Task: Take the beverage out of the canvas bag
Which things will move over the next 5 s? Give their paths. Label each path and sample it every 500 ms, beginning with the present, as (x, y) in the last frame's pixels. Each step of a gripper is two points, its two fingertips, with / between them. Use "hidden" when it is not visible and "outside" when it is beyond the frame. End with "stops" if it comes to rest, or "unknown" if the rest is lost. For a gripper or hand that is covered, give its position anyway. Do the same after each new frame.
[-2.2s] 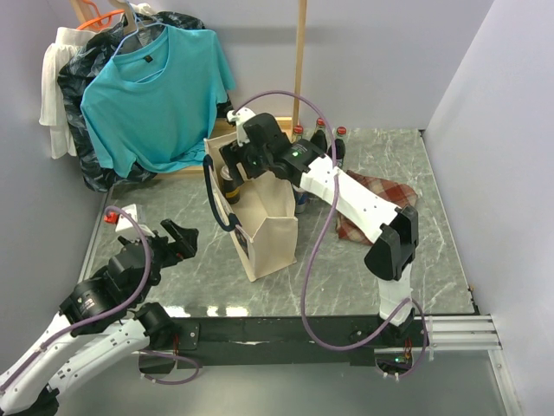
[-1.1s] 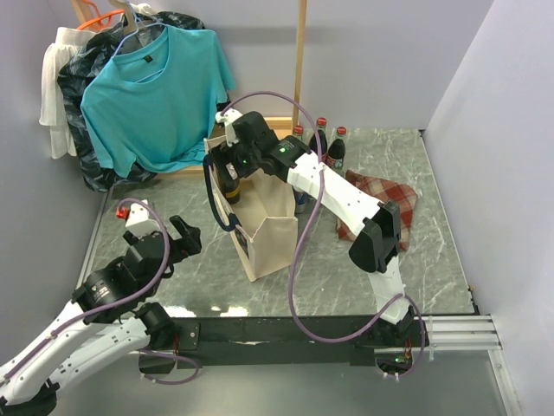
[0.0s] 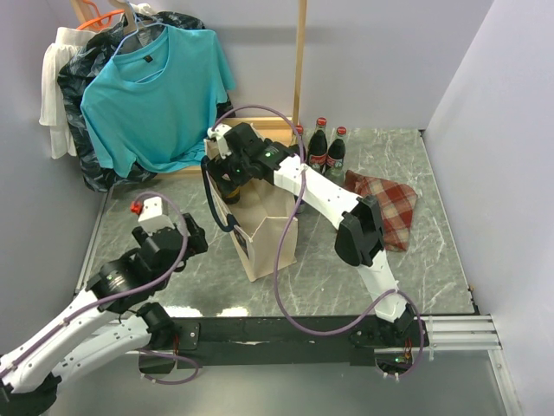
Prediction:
black and yellow can: (229, 185) (229, 185) (229, 185) (229, 185) (229, 185) (231, 185) (237, 183) (243, 178) (244, 170) stops
robot's right gripper: (220, 190)/(241, 173) (219, 189)/(239, 173) (218, 187)/(238, 172) (217, 186)/(236, 171) (221, 183)/(234, 173) (222, 182)/(235, 172) (228, 181)/(243, 171) (232, 174)/(247, 164) (234, 163)/(250, 153) (238, 161)/(254, 151) (232, 167)/(249, 156)

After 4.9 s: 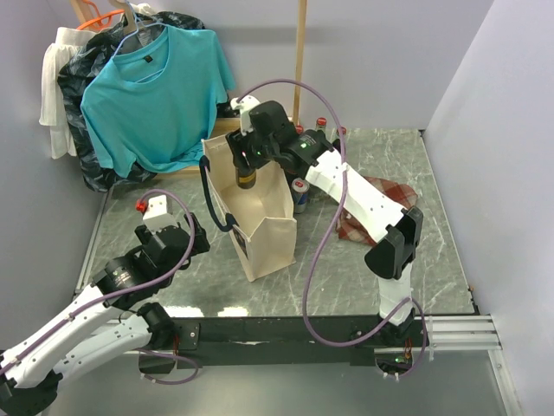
black and yellow can: (245, 170) (240, 168) (249, 165) (274, 161) (302, 175) (323, 190) (327, 199) (324, 200) (320, 199) (317, 197) (315, 201)
robot's right gripper: (235, 163)/(251, 153) (230, 161)/(248, 149) (239, 156)/(259, 144) (263, 147)/(285, 136) (289, 160)/(313, 151) (311, 182)/(333, 175) (321, 190)/(343, 186) (319, 191)/(339, 188) (312, 192)/(331, 189) (311, 190)/(330, 188) (309, 194)/(327, 192)

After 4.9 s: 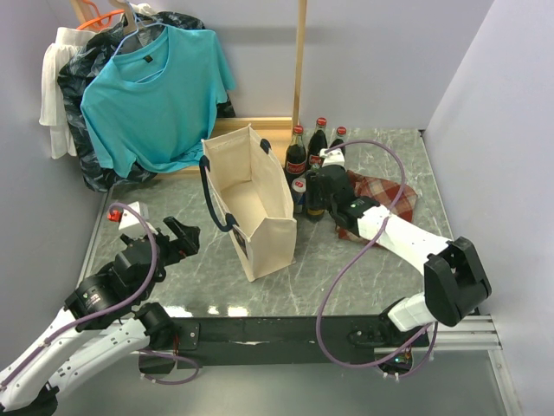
robot's right gripper: (309, 194)/(328, 192) (308, 192)/(326, 191) (308, 192)/(326, 191) (308, 192)/(326, 191) (310, 194)/(328, 193) (310, 194)/(329, 193) (309, 194)/(330, 193) (309, 193)/(333, 191) (309, 192)/(333, 191) (315, 184)/(340, 184) (335, 186)/(366, 189)

